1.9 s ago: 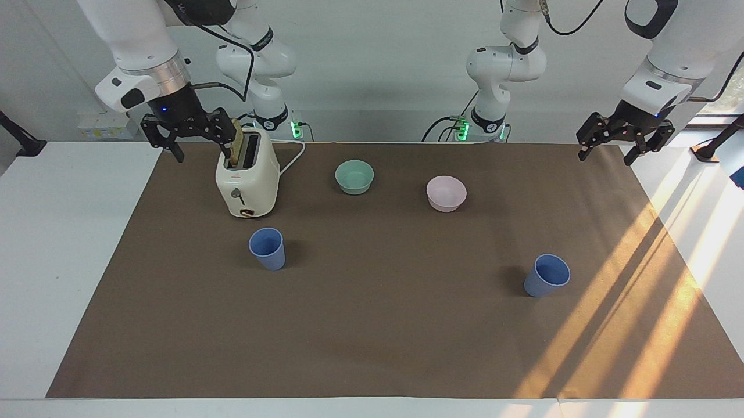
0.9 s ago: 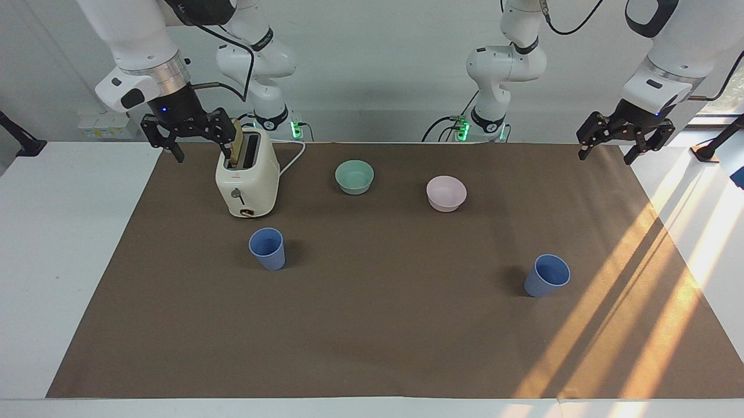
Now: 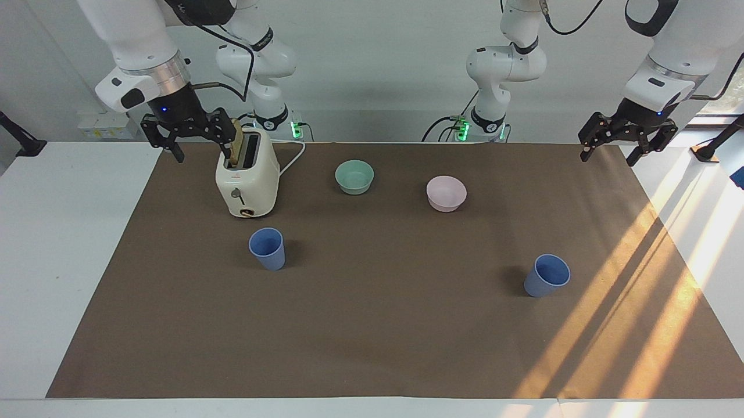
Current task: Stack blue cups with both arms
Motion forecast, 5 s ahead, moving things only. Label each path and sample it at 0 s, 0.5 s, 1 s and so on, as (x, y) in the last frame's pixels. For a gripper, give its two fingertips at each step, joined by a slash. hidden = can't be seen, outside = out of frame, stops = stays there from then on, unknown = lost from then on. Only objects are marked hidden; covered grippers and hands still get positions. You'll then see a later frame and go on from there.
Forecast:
robot's left gripper: (586, 159)/(630, 162) (587, 159)/(630, 163) (587, 159)/(630, 163) (587, 160)/(630, 164) (587, 163)/(630, 166) (588, 164)/(632, 167) (589, 165)/(633, 169) (592, 168)/(637, 171) (588, 220)/(631, 223) (568, 261)/(607, 264) (553, 271)/(590, 274)

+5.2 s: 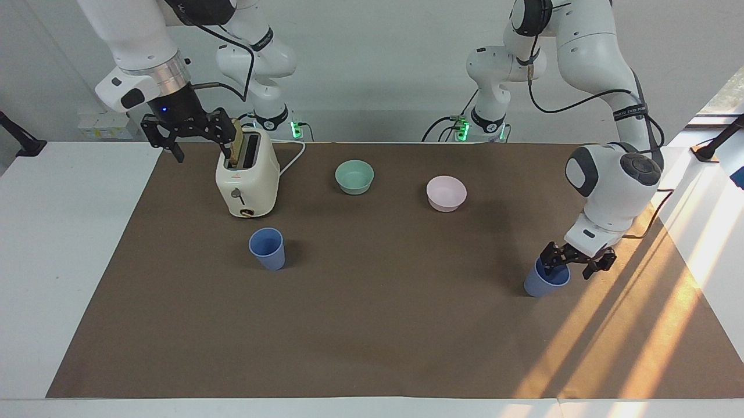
blue cup: (546, 275) (546, 275) (518, 266) (422, 249) (394, 241) stops
robot's left gripper: (549, 274)/(585, 277) (552, 278)/(567, 279) (529, 271)/(530, 272) (433, 253)/(434, 253) (400, 246)/(407, 248) (412, 237)/(446, 241) (519, 213)/(559, 217) (588, 167)/(632, 174) (583, 145)/(626, 151) stops
robot's right gripper: (183, 159)/(227, 156) (183, 159)/(227, 156) (183, 159)/(227, 156) (183, 159)/(227, 156) (183, 159)/(227, 156) (183, 159)/(227, 156) (183, 159)/(227, 156) (184, 161)/(227, 157) (206, 219)/(244, 216) (223, 251)/(257, 248) (235, 254)/(255, 252)

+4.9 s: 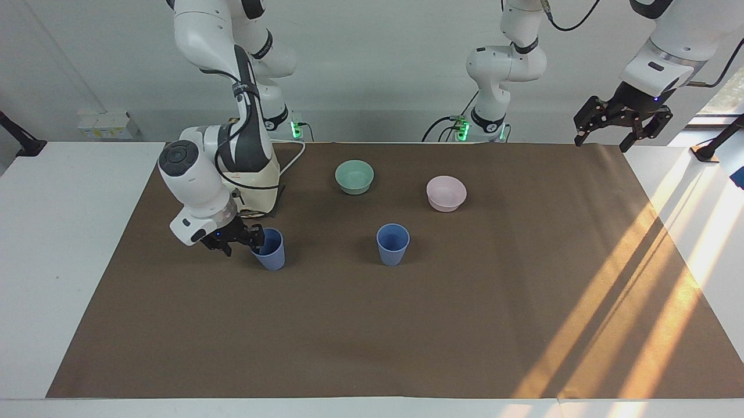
blue cup: (267, 247) (271, 252) (296, 228) (358, 209) (390, 207) (392, 224) (391, 229) (392, 236) stops
robot's right gripper: (230, 253)/(257, 251) (255, 252)/(257, 252) (278, 226)/(280, 226) (342, 201)/(344, 201) (370, 203)/(373, 203) (374, 220)/(376, 220) (371, 223)/(375, 223) (351, 225)/(382, 224) (254, 212)/(296, 210) (211, 159)/(256, 159) (190, 163)/(232, 166)

